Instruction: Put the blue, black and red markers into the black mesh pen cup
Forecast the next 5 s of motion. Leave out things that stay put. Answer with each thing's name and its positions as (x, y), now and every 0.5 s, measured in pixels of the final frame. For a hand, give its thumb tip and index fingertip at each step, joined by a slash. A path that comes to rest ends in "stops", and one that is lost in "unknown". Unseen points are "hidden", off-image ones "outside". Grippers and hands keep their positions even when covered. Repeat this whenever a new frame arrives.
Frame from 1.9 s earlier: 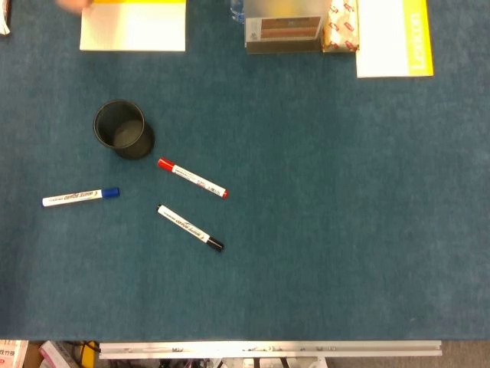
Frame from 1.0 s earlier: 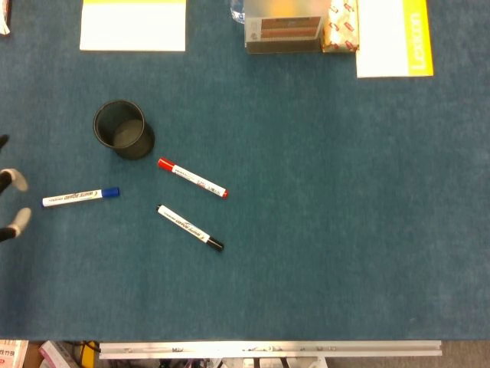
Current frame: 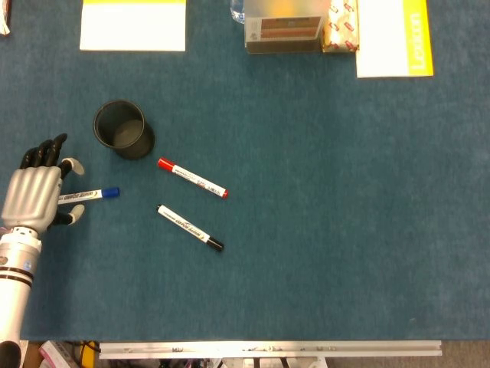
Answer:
blue-capped marker: (80, 197) (80, 197) (80, 197) (80, 197) (80, 197) (80, 199) (84, 199) (87, 195) (91, 176) (92, 146) (119, 124)
five-fingered robot hand: (82, 206)/(82, 173) (99, 205)/(93, 179) (98, 205)/(91, 182) (98, 204)/(90, 187) (93, 205)/(87, 190) (93, 205)/(87, 192) (95, 201)/(89, 192) (99, 195)/(91, 188) (101, 177)/(93, 169) (98, 152)/(92, 141) (125, 131)/(120, 118)

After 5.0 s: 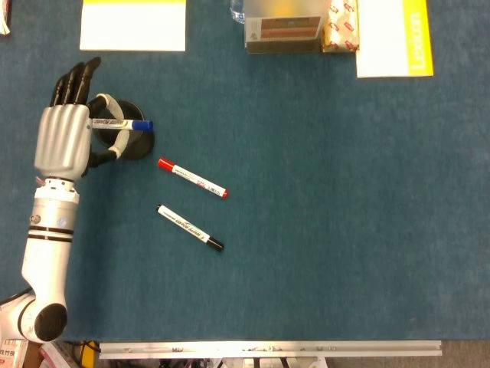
blue-capped marker: (119, 124) (117, 108) (108, 100) (109, 101) (108, 105) (123, 111) (128, 124) stops
five-fingered robot hand: (125, 131)/(120, 118) (126, 113)/(119, 100) (115, 103)/(108, 92) (115, 103)/(109, 93) (112, 107)/(106, 97) (126, 115)/(121, 97) (150, 126)/(124, 70) (144, 157)/(136, 114) (140, 204)/(150, 176) (151, 242)/(167, 219) (179, 259)/(197, 241)

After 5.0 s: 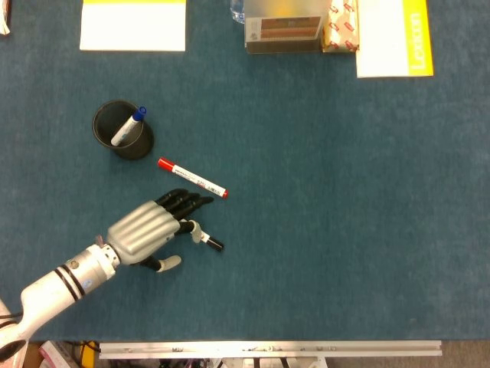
black-capped marker: (190, 228) (190, 228) (190, 228) (190, 228) (190, 228) (190, 228) (190, 230) (190, 231) (192, 224) (192, 197) (186, 169)
five-fingered robot hand: (179, 259)/(197, 241) (188, 250)/(206, 232) (191, 248)/(209, 231) (193, 247)/(211, 231) (195, 245)/(210, 232) (196, 243)/(210, 233) (197, 242)/(208, 235) (197, 243)/(207, 237) (199, 236)/(208, 231) (198, 209)/(206, 203) (194, 178)/(201, 169)

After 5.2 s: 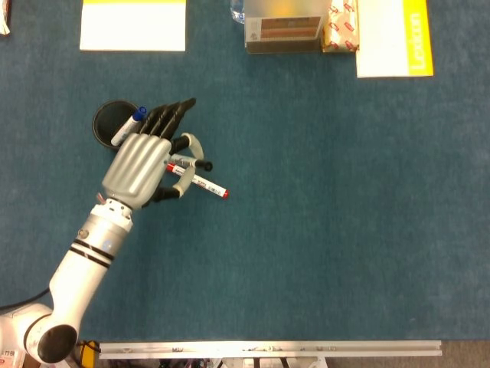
black-capped marker: (183, 160) (175, 140) (159, 126) (143, 117) (134, 120) (132, 127) stops
five-fingered robot hand: (192, 167)/(200, 158) (183, 148)/(190, 137) (167, 133)/(173, 122) (150, 123)/(156, 111) (137, 124)/(141, 107) (131, 133)/(125, 83) (153, 176)/(156, 119) (170, 200)/(188, 166) (182, 199)/(199, 172) (193, 200)/(209, 177) (198, 197)/(213, 178)

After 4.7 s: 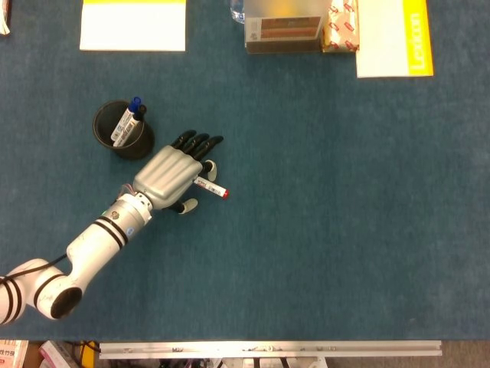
red-capped marker: (193, 178) (193, 178) (193, 178) (192, 178) (192, 180) (191, 182) (201, 186) (213, 176) (210, 144) (189, 114) (167, 95)
five-fingered robot hand: (196, 201)/(212, 179) (199, 195)/(214, 177) (199, 194)/(211, 178) (198, 191)/(209, 179) (198, 190)/(207, 181) (198, 191)/(206, 183) (206, 195)/(214, 186) (218, 185)/(225, 174) (215, 151)/(222, 140) (194, 122)/(200, 109) (173, 102)/(177, 89)

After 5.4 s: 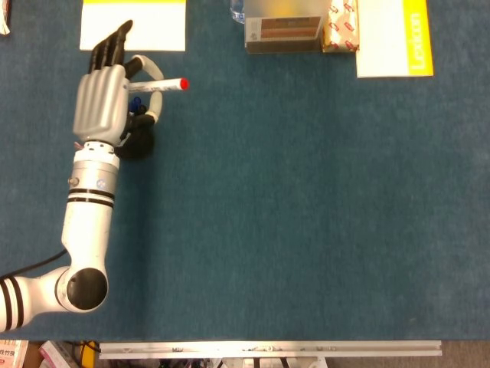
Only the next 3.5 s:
red-capped marker: (152, 86) (134, 81) (126, 86) (110, 81) (101, 90) (106, 113) (109, 126) (109, 126)
five-fingered robot hand: (158, 93)/(161, 79) (140, 86)/(141, 72) (130, 87)/(128, 73) (114, 83)/(111, 67) (100, 86)/(101, 67) (98, 90)/(98, 63) (85, 109)/(89, 81) (68, 133)/(78, 107)

